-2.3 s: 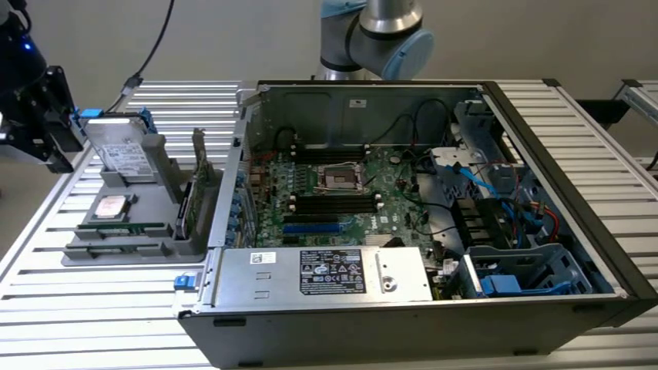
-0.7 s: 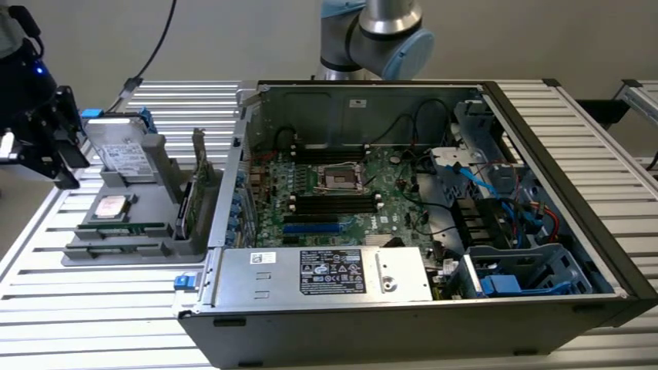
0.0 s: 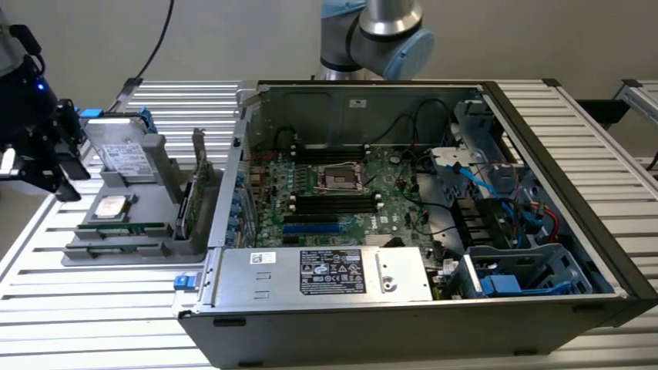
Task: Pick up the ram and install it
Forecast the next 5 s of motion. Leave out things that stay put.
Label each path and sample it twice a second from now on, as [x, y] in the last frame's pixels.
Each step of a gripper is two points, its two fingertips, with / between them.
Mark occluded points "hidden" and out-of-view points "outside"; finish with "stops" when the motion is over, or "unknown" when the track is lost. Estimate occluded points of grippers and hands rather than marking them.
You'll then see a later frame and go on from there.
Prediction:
gripper: [80, 180]/[70, 199] [82, 187]/[72, 207] [90, 192]/[81, 211] [95, 197]/[87, 216] [101, 201]/[93, 220] [105, 205]/[97, 225] [109, 209]/[101, 228] [112, 213]/[105, 232] [116, 217]/[109, 236] [119, 221]/[112, 240] [120, 226]/[114, 245]

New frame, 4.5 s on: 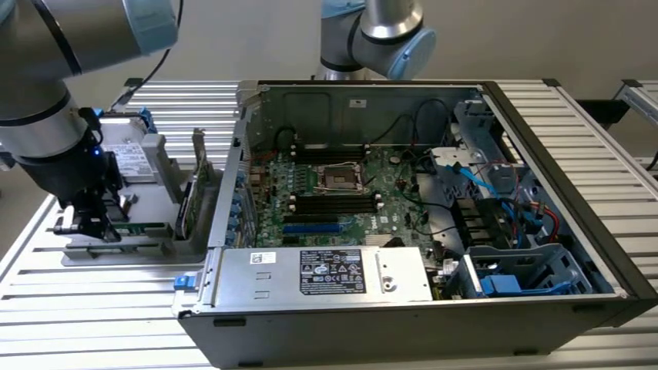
gripper: [119, 221]/[112, 240] [120, 226]/[114, 245] [121, 233]/[114, 252] [123, 236]/[116, 255] [125, 239]/[119, 258] stops

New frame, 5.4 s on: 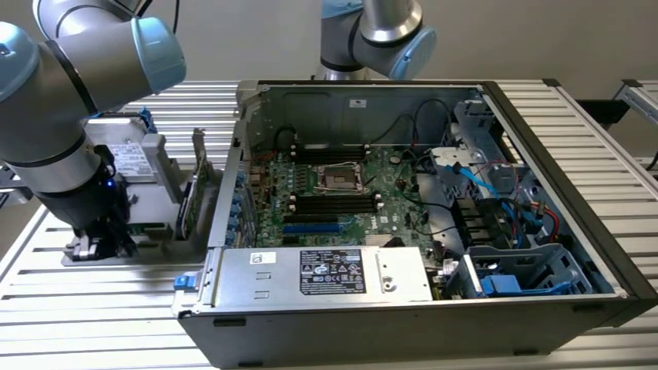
green RAM stick: [114, 249] [113, 250] [113, 250] [112, 250] [112, 249] [111, 248] [108, 242] [105, 237] [102, 231] [100, 224] [100, 217]
gripper: [126, 247]/[123, 256] [125, 250]/[124, 252] [125, 250]/[124, 252] [125, 250]/[124, 252] [125, 250]/[124, 252] [123, 248]/[123, 250] [120, 242]/[119, 244] [117, 237]/[117, 239] [115, 232]/[114, 234] [113, 224]/[112, 226] [112, 216]/[111, 218]

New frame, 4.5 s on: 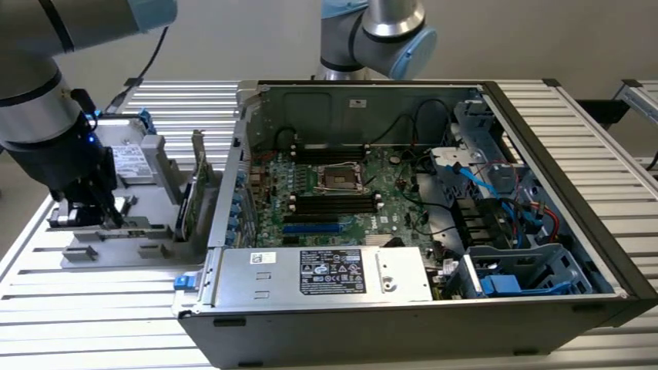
green RAM stick: [100, 224] [100, 217] [104, 209] [109, 201] [116, 193] [122, 185] [130, 176] [142, 168] [162, 158] [182, 152] [202, 148]
gripper: [113, 224]/[112, 226] [112, 216]/[111, 218] [114, 208]/[113, 210] [121, 200]/[120, 202] [129, 192]/[128, 194] [138, 183]/[137, 185] [148, 175]/[148, 177] [161, 166]/[161, 168] [178, 157]/[177, 159] [197, 151]/[196, 153] [216, 148]/[215, 150]

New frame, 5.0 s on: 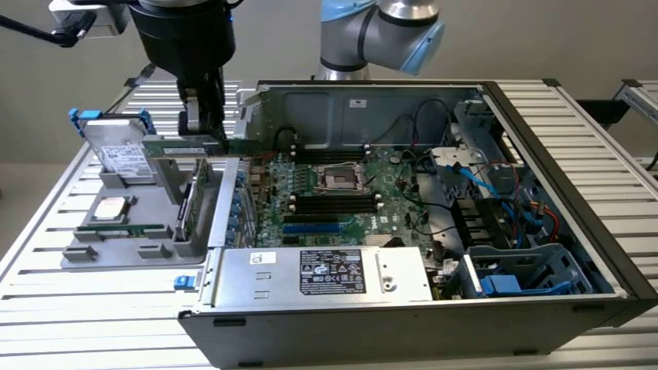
green RAM stick: [202, 148] [222, 147] [243, 147] [261, 146] [279, 146] [297, 145] [315, 145] [323, 142] [331, 139] [340, 136] [342, 132]
gripper: [216, 148]/[215, 150] [235, 147]/[235, 149] [254, 147]/[254, 149] [274, 146]/[274, 148] [293, 146]/[293, 148] [312, 145]/[312, 147] [326, 145]/[327, 147] [339, 144]/[339, 146] [345, 141]/[346, 142] [351, 137]/[352, 139] [354, 133]/[354, 134]

